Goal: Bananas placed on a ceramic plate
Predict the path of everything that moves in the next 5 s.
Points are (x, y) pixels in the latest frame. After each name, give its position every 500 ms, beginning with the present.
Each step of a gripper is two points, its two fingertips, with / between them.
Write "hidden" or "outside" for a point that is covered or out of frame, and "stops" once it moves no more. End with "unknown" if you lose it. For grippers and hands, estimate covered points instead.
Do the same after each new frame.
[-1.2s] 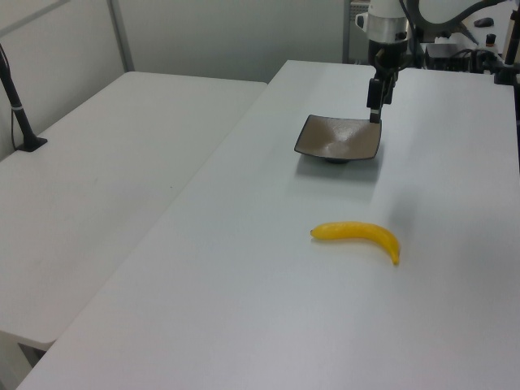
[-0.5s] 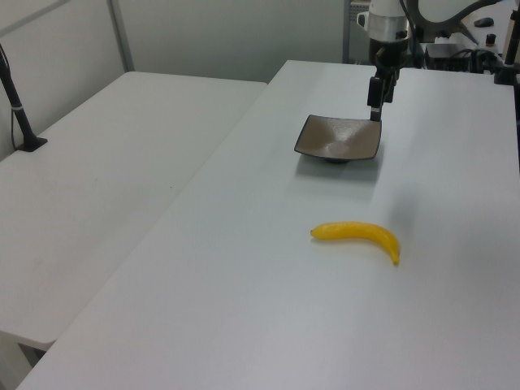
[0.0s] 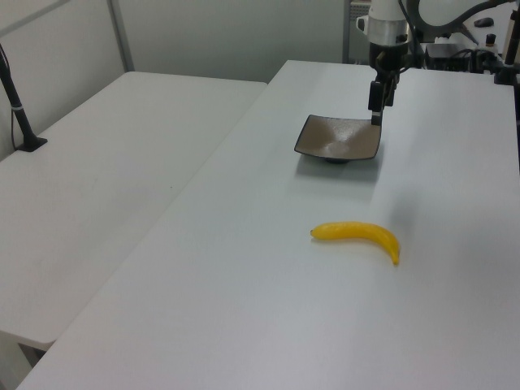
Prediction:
yellow banana: (361, 233) (361, 233) (361, 233) (361, 233) (361, 233) (351, 228) (340, 188) (339, 143) (345, 128) (347, 138) (344, 142)
gripper: (387, 107)/(377, 124) (389, 126)/(380, 145) (381, 164)/(373, 184) (371, 204)/(363, 225) (365, 226)/(359, 245) (359, 234)/(357, 241) (343, 192)/(340, 198) (343, 138)/(340, 144) (353, 116)/(350, 122) (357, 103)/(346, 120) (364, 102)/(350, 118)

